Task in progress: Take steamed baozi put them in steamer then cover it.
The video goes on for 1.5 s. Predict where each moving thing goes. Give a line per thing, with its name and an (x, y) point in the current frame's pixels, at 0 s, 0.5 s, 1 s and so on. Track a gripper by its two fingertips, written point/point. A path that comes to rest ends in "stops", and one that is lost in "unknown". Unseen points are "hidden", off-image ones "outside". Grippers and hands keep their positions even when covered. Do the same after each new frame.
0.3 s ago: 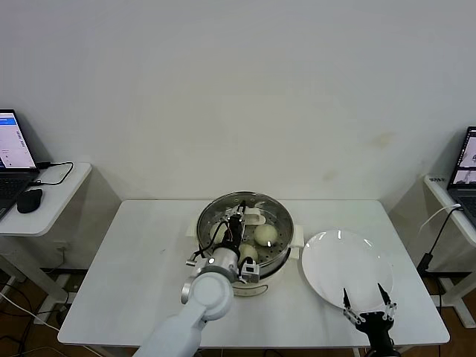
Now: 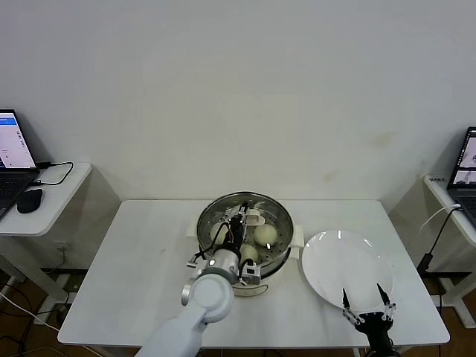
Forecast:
robot's left gripper: (248, 200)/(248, 203) (241, 194)/(245, 211) (201, 207)/(230, 226) (143, 261)/(178, 265)
robot's right gripper: (377, 284)/(345, 288) (375, 284)/(343, 288) (375, 285)/(343, 290) (367, 291)/(335, 297)

